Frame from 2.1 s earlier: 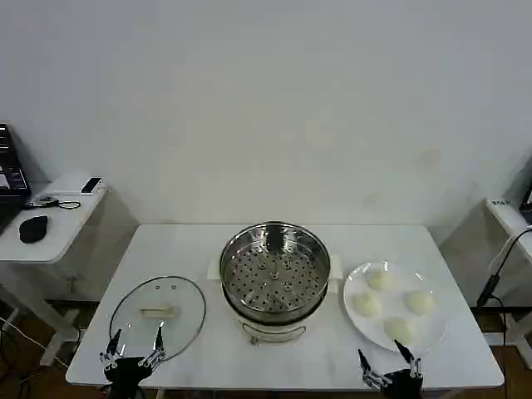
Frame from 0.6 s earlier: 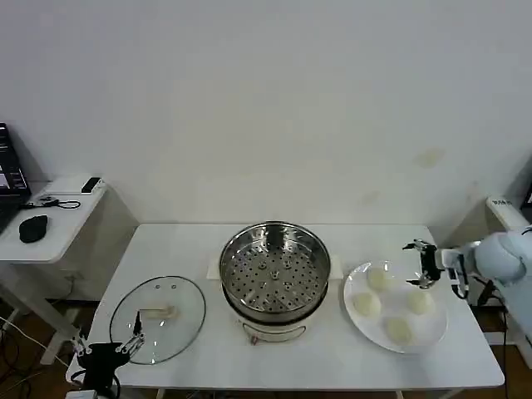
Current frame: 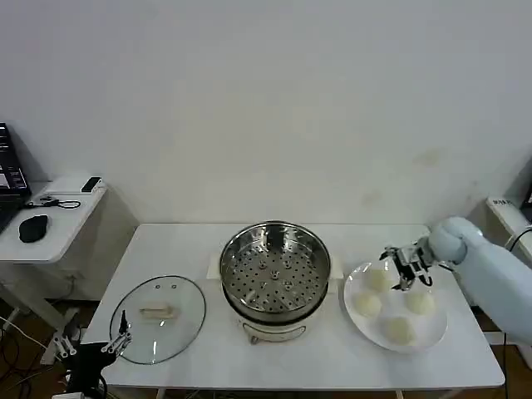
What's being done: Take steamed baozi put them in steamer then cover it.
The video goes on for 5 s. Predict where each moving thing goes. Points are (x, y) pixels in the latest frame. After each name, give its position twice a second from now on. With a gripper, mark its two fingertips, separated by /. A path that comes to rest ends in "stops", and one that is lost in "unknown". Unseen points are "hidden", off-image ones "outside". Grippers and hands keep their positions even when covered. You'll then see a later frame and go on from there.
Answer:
white baozi: (380, 279) (380, 279) (380, 279) (381, 276) (353, 259) (317, 240) (281, 220) (271, 242) stops
robot's left gripper: (81, 310)/(122, 307) (76, 309)/(118, 306) (75, 309)/(117, 306) (79, 310)/(121, 308) (84, 307)/(125, 306) (91, 314)/(130, 313) (90, 321)/(129, 319) (89, 323)/(127, 320) (86, 321)/(125, 318) (86, 319)/(125, 317) (90, 311)/(130, 310)
robot's right gripper: (386, 291)/(377, 267) (385, 294)/(375, 271) (382, 292)/(375, 275) (384, 289)/(377, 273) (379, 249)/(373, 231) (323, 216)/(314, 197) (286, 236)/(272, 221) (277, 254)/(260, 243) (279, 255)/(259, 245) (278, 252)/(254, 240) (304, 235)/(282, 216)

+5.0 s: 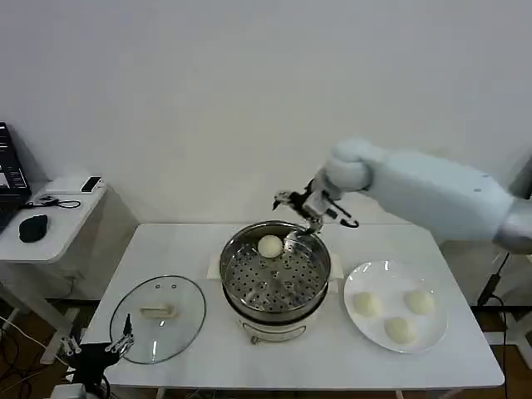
white baozi: (367, 303) (367, 303) (367, 303) (367, 303) (367, 303) (368, 298) (367, 269) (336, 237) (269, 238) (244, 260) (244, 264)
robot's left gripper: (90, 311)/(130, 310) (96, 298)/(135, 298) (99, 293)/(137, 293) (93, 296)/(132, 296) (93, 297)/(131, 297) (92, 298)/(130, 297) (91, 294)/(130, 294) (93, 288)/(132, 288) (83, 285)/(124, 284) stops
robot's right gripper: (304, 235)/(282, 216) (367, 257)/(351, 231) (387, 293)/(375, 266) (381, 316)/(371, 290) (368, 318)/(360, 295) (368, 315)/(361, 296) (373, 282)/(368, 263) (330, 235)/(324, 213) (265, 255)/(260, 233) (243, 275)/(240, 254) (242, 284)/(239, 258)

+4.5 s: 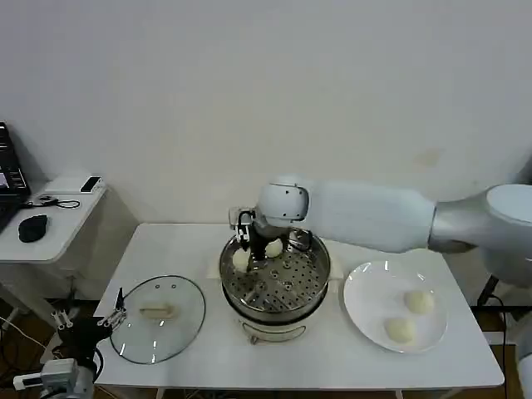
white baozi: (400, 330) (400, 330) (400, 330) (400, 330) (400, 330) (400, 330) (400, 330) (400, 329) (401, 308) (373, 285) (326, 267)
robot's left gripper: (79, 286)/(120, 284) (80, 286)/(121, 284) (86, 283)/(127, 282) (91, 285)/(130, 285) (99, 289)/(137, 289) (101, 289)/(139, 291) (97, 292)/(135, 293) (98, 292)/(135, 294) (96, 291)/(134, 292) (97, 291)/(135, 292) (89, 290)/(128, 290)
robot's right gripper: (243, 275)/(240, 254) (242, 284)/(239, 258) (268, 265)/(263, 238) (345, 262)/(336, 233) (401, 308)/(392, 278) (415, 341)/(405, 311) (405, 345)/(395, 316) (403, 343)/(396, 322) (404, 327)/(397, 306) (383, 267)/(379, 246) (324, 244)/(316, 223)

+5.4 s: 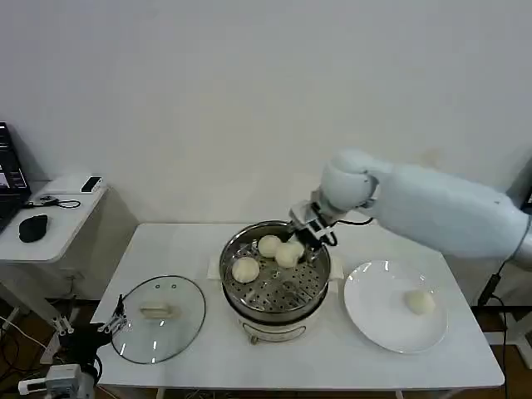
white baozi: (288, 254) (274, 283) (278, 295) stops
robot's left gripper: (79, 292)/(120, 291) (73, 295)/(114, 293) (71, 294)/(112, 292) (72, 291)/(114, 290) (78, 288)/(118, 287) (90, 284)/(129, 285) (100, 285)/(138, 286) (100, 288)/(137, 289) (96, 289)/(134, 290) stops
robot's right gripper: (292, 271)/(279, 251) (282, 297)/(264, 282) (287, 308)/(268, 293) (289, 294)/(265, 274) (304, 263)/(284, 239) (385, 264)/(373, 236) (434, 301)/(423, 272) (435, 319)/(425, 292) (424, 317)/(416, 291) (420, 314)/(414, 295) (423, 309)/(417, 289)

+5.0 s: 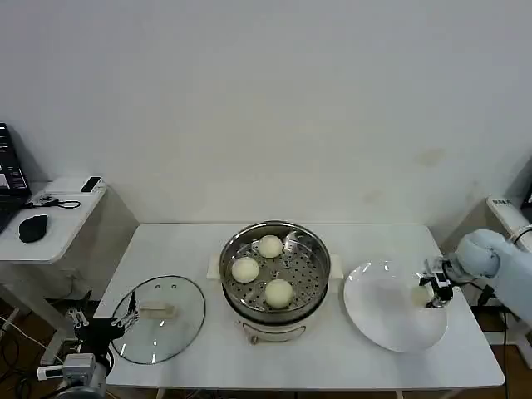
white baozi: (423, 295) (395, 247) (360, 244) (324, 251) (295, 258) (298, 265) stops
robot's left gripper: (95, 287)/(133, 288) (97, 282)/(135, 283) (92, 284)/(130, 285) (90, 281)/(129, 281) (89, 282)/(127, 283) (89, 282)/(127, 283) (92, 283)/(130, 283) (101, 284)/(138, 285) (97, 282)/(133, 286) (104, 289)/(127, 304) (135, 303)/(145, 321)
robot's right gripper: (423, 309)/(417, 289) (396, 264)/(392, 242) (324, 230)/(321, 207) (291, 255)/(289, 232) (294, 275)/(293, 253) (297, 281)/(295, 255) (292, 267)/(292, 239) (288, 219)/(302, 191) (339, 177)/(371, 160) (419, 232)/(456, 230) (456, 262)/(496, 266)

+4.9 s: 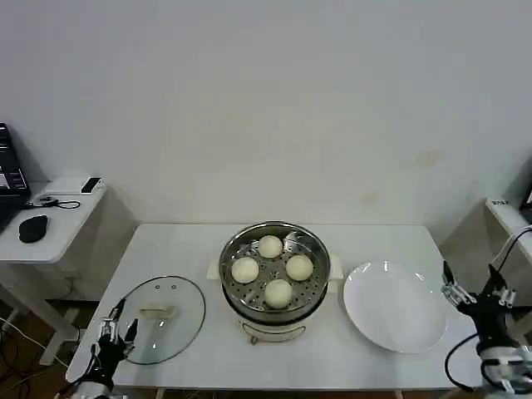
glass lid with cream handle: (158, 319) (158, 319) (158, 319) (158, 319) (156, 316) (153, 311) (138, 297) (148, 276) (190, 262) (229, 257) (248, 256)
robot's left gripper: (131, 302)/(142, 320) (146, 303)/(153, 321) (151, 297)/(157, 315) (155, 288)/(161, 305) (158, 295)/(158, 295) (157, 292)/(157, 292) (139, 277)/(139, 277) (142, 250)/(142, 250) (196, 239)/(196, 239) (231, 229)/(231, 229) (255, 233)/(255, 233)
robot's right gripper: (452, 258)/(492, 261) (460, 270)/(501, 275) (458, 277)/(499, 282) (459, 280)/(500, 285) (452, 277)/(493, 282) (447, 274)/(487, 279) (432, 277)/(472, 278) (420, 282)/(459, 281) (418, 288)/(458, 285) (408, 289)/(447, 285) (398, 290)/(435, 286)

